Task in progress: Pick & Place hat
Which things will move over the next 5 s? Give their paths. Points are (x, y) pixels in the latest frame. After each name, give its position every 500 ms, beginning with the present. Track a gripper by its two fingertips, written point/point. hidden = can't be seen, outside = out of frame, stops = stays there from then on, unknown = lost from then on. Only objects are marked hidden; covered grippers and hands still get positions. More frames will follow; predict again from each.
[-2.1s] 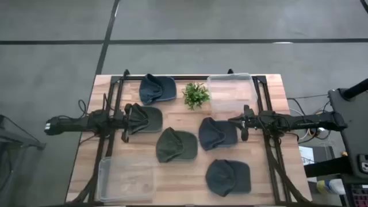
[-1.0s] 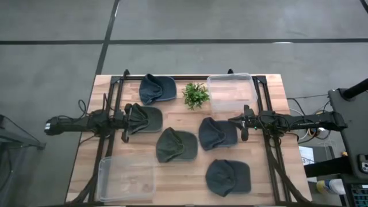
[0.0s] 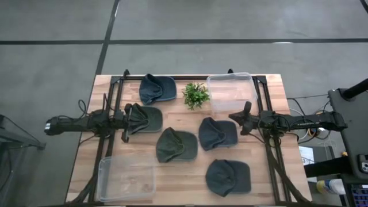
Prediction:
robot's right gripper: (228, 117)/(228, 116) (228, 115)/(228, 114) (230, 109)/(230, 109) (230, 114)/(230, 114) (228, 126)/(229, 126) (224, 128)/(226, 125) (224, 131)/(227, 128) (233, 122)/(235, 119) (231, 123)/(233, 120) (232, 126)/(234, 122) (233, 126)/(235, 122)

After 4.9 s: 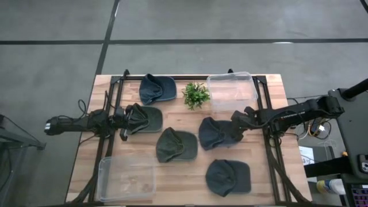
navy baseball cap: (218, 134) (214, 137) (214, 138) (213, 139) (214, 137) (215, 135) (216, 132) (221, 120) (225, 103) (228, 87) (231, 86)
robot's left gripper: (145, 123)/(145, 123) (145, 123)/(145, 123) (145, 123)/(145, 123) (145, 122)/(145, 122) (145, 122)/(145, 122) (145, 122)/(145, 122) (145, 121)/(145, 121) (143, 116)/(143, 116) stops
robot's right gripper: (233, 126)/(236, 122) (230, 134)/(231, 131) (229, 132)/(230, 129) (228, 135)/(230, 131) (228, 138)/(229, 135) (230, 134)/(230, 133) (235, 130)/(235, 130) (241, 120)/(241, 120) (243, 96)/(243, 96) (250, 73)/(250, 73) (245, 73)/(245, 73)

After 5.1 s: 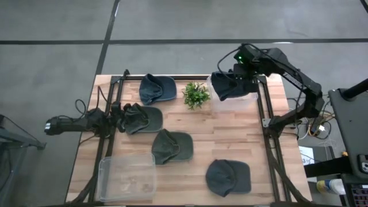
navy baseball cap: (232, 86) (228, 90) stops
robot's right gripper: (244, 74)/(244, 74) (237, 80)/(237, 80) (235, 82)/(235, 81) (237, 84)/(240, 76) (227, 93)/(230, 86) (221, 119)/(222, 112) (229, 151)/(229, 142) (233, 163)/(234, 155) (236, 165)/(236, 159) stops

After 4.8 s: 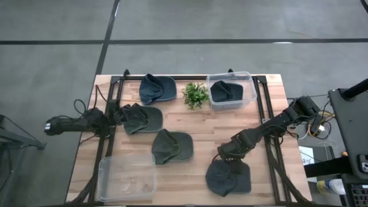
navy baseball cap: (228, 178) (228, 178) (227, 177) (228, 170) (225, 157) (217, 132) (217, 109) (224, 90) (229, 89) (230, 94) (229, 95)
robot's right gripper: (234, 166)/(235, 159) (234, 166)/(235, 159) (235, 164)/(235, 163) (237, 159)/(237, 159) (236, 145)/(236, 145) (232, 123)/(232, 123) (236, 79)/(236, 79) (242, 69)/(242, 69) (239, 79)/(239, 79) (237, 86)/(237, 86) (235, 89)/(235, 85)

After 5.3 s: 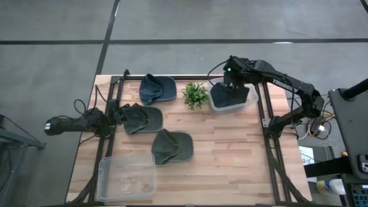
robot's left gripper: (142, 107)/(141, 108) (141, 107)/(141, 107) (141, 106)/(140, 106) (141, 106)/(141, 106) (140, 104)/(140, 104) (142, 100)/(143, 102) (150, 95)/(151, 98) (150, 79)/(155, 87) (158, 94)/(160, 102) (166, 99)/(167, 107) (166, 98)/(167, 105)
robot's right gripper: (234, 83)/(234, 76) (224, 71)/(228, 63) (205, 59)/(209, 54) (182, 74)/(186, 69) (167, 93)/(170, 89) (165, 100)/(168, 96) (169, 102)/(172, 97) (176, 104)/(178, 100) (187, 107)/(187, 101) (190, 110)/(190, 103) (190, 113)/(190, 105)

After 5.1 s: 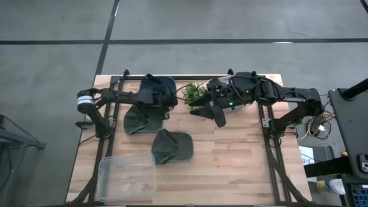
navy baseball cap: (157, 89) (157, 89) (157, 89) (156, 87) (155, 83) (156, 81) (156, 78) (157, 78) stops
robot's left gripper: (166, 97)/(167, 104) (167, 98)/(169, 104) (169, 94)/(169, 96) (167, 94)/(167, 95) (163, 84)/(163, 84) (159, 81)/(159, 81) (160, 83)/(160, 83) (160, 83)/(160, 83) (161, 85)/(161, 85) (164, 90)/(164, 92) (158, 75)/(161, 80)
robot's right gripper: (190, 113)/(190, 105) (190, 111)/(190, 104) (189, 109)/(189, 102) (189, 108)/(188, 102) (189, 99)/(189, 93) (190, 81)/(194, 78) (177, 83)/(182, 84) (172, 78)/(177, 81) (173, 75)/(176, 77) (172, 79)/(172, 79) (177, 74)/(177, 74)

